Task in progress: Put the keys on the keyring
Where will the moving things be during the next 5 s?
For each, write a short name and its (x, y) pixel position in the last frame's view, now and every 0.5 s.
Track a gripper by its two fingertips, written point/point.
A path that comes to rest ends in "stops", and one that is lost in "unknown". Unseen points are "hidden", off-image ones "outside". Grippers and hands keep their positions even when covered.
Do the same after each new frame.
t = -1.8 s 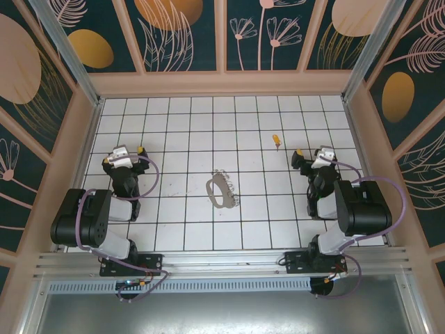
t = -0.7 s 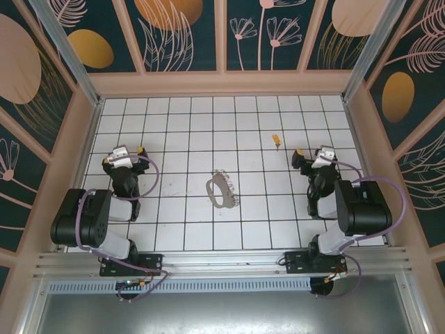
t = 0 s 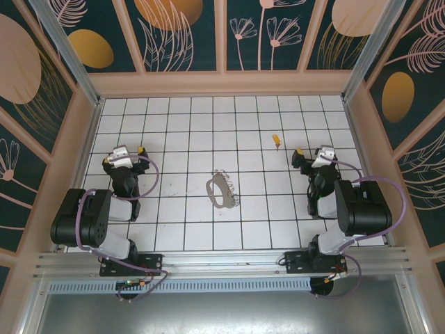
metal keyring holder: (222, 190) (222, 190) (222, 190) (222, 190) (222, 190) (222, 190) (224, 190) (224, 187) (224, 178) (221, 172) (219, 178)
robot's left gripper: (113, 155)/(138, 148) (120, 135)/(145, 130) (178, 147)/(196, 145) (197, 166)/(208, 167) (206, 169)/(215, 171) (210, 171)/(215, 172) (215, 173)/(218, 174) (218, 174)/(218, 174) (216, 173)/(216, 173) (218, 161)/(218, 161) (221, 162)/(221, 162)
robot's right gripper: (301, 149)/(325, 152) (290, 130)/(316, 132) (249, 145)/(269, 139) (248, 169)/(265, 162) (246, 166)/(263, 158) (245, 166)/(261, 157) (247, 165)/(261, 156) (247, 165)/(262, 155) (248, 164)/(263, 154) (246, 167)/(260, 152) (241, 173)/(245, 159)

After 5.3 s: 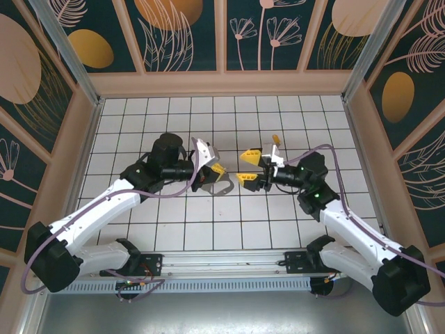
metal keyring holder: (219, 184) (220, 186) (222, 190) (225, 192) (236, 193) (236, 195) (228, 197) (225, 197) (233, 194) (236, 186) (228, 186)
robot's left gripper: (224, 171)/(224, 171) (224, 175)/(224, 175) (226, 180)/(226, 180) (226, 180)/(226, 180) (224, 176)/(226, 183) (221, 173)/(224, 184) (226, 174)/(227, 185) (230, 176)/(231, 183) (233, 181)/(233, 181) (233, 171)/(233, 171) (222, 175)/(222, 175)
robot's right gripper: (236, 174)/(240, 158) (229, 182)/(233, 171) (230, 180)/(232, 172) (229, 181)/(230, 176) (230, 180)/(230, 180) (235, 185)/(235, 185) (239, 180)/(239, 180) (238, 180)/(238, 179) (238, 180)/(238, 179) (237, 175)/(241, 164) (235, 182)/(238, 174)

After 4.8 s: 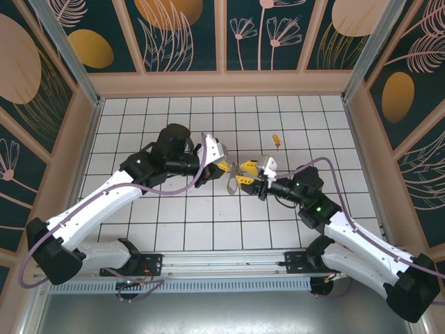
metal keyring holder: (233, 179) (220, 198) (224, 191) (226, 191) (228, 192) (228, 196) (226, 199) (231, 199) (235, 197) (229, 194) (227, 193)
robot's left gripper: (228, 168)/(228, 168) (220, 179)/(220, 179) (221, 183)/(221, 183) (222, 185)/(222, 185) (222, 185)/(222, 185) (222, 185)/(222, 185) (221, 180)/(223, 190) (226, 175)/(228, 186) (232, 177)/(233, 182) (233, 182)/(233, 182) (230, 176)/(230, 176)
robot's right gripper: (236, 176)/(240, 167) (232, 181)/(235, 174) (227, 185)/(229, 178) (225, 184)/(226, 180) (225, 185)/(226, 179) (225, 185)/(226, 181) (227, 181)/(227, 181) (234, 180)/(234, 180) (235, 181)/(235, 181) (236, 183)/(236, 175) (234, 181)/(237, 172)

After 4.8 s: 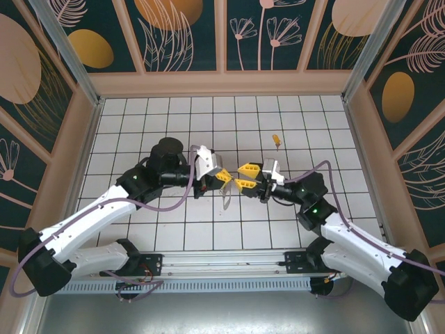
robot's right gripper: (235, 180)/(238, 170) (232, 184)/(234, 177) (228, 184)/(229, 179) (226, 182)/(226, 182) (235, 183)/(235, 183) (236, 182)/(236, 182) (237, 181)/(237, 181) (236, 183)/(236, 178) (235, 180)/(238, 170) (234, 181)/(236, 175) (230, 182)/(231, 179)

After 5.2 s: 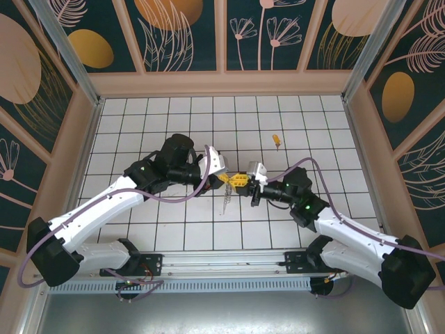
robot's right gripper: (230, 181)/(230, 181) (230, 182)/(230, 182) (233, 184)/(233, 184) (234, 183)/(234, 183) (234, 181)/(234, 181) (235, 182)/(235, 178) (236, 180)/(237, 175) (236, 179)/(236, 178) (235, 180)/(235, 180) (235, 181)/(235, 181) (238, 179)/(247, 160)

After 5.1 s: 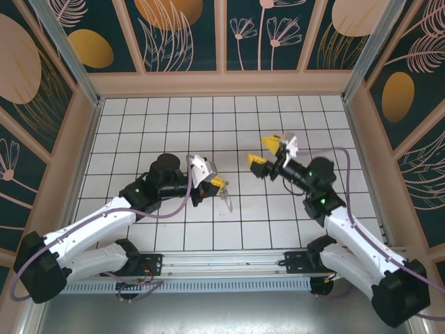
metal keyring holder: (225, 196) (225, 195) (223, 196) (222, 198) (221, 199) (222, 198) (225, 199) (221, 193) (217, 187) (214, 191) (217, 195)
key with yellow tag: (277, 142) hidden (277, 142) (277, 142) (277, 142) (277, 142) (274, 139) (257, 143) (239, 149) (231, 172) (228, 182)
robot's left gripper: (224, 184)/(224, 184) (220, 184)/(220, 184) (220, 183)/(220, 183) (221, 184)/(221, 184) (222, 185)/(222, 185) (222, 186)/(222, 186) (222, 186)/(222, 186) (222, 185)/(222, 185) (214, 171)/(214, 171) (212, 177)/(212, 177) (216, 182)/(216, 182)
robot's right gripper: (249, 155)/(261, 141) (268, 133)/(282, 131) (281, 134)/(293, 134) (279, 141)/(287, 140) (279, 142)/(284, 142) (279, 143)/(282, 143) (278, 141)/(278, 141) (271, 143)/(271, 143) (237, 145)/(237, 145) (230, 174)/(230, 174) (228, 182)/(228, 182)

